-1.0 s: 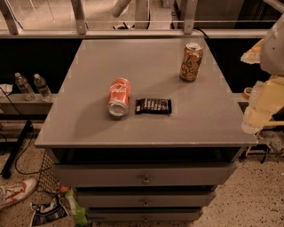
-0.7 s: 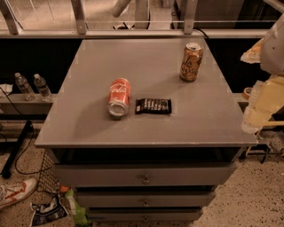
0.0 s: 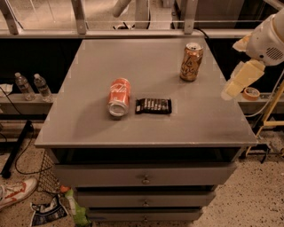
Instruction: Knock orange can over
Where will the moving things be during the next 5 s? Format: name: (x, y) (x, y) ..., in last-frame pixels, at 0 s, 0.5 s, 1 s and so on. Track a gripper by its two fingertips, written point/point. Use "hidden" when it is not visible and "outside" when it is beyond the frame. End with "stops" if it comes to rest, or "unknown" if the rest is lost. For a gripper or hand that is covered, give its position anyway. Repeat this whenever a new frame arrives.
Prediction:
orange soda can: (191, 62) (191, 62) (191, 62) (191, 62) (191, 62) (190, 62) (190, 62) (189, 61) (189, 55) (193, 55) (194, 63)
robot gripper: (225, 96)/(234, 47) (221, 92)/(232, 45) (210, 81)/(227, 40) (198, 74)/(221, 43) (189, 71)/(215, 46) (186, 68)/(204, 48) (182, 64)/(194, 51) (180, 59)/(186, 50) (179, 53)/(185, 45) (182, 57)/(187, 48) (183, 68)/(187, 58)

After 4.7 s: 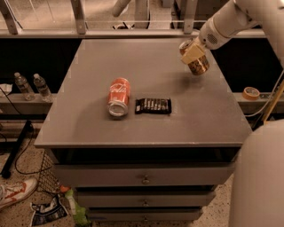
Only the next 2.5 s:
orange soda can: (194, 57) (193, 65) (192, 69) (192, 70) (191, 71) (191, 74)
robot gripper: (183, 60)/(188, 51) (183, 71)/(186, 61) (182, 76)/(185, 66) (181, 79)/(184, 68) (181, 80)/(184, 69) (180, 85)/(184, 66)

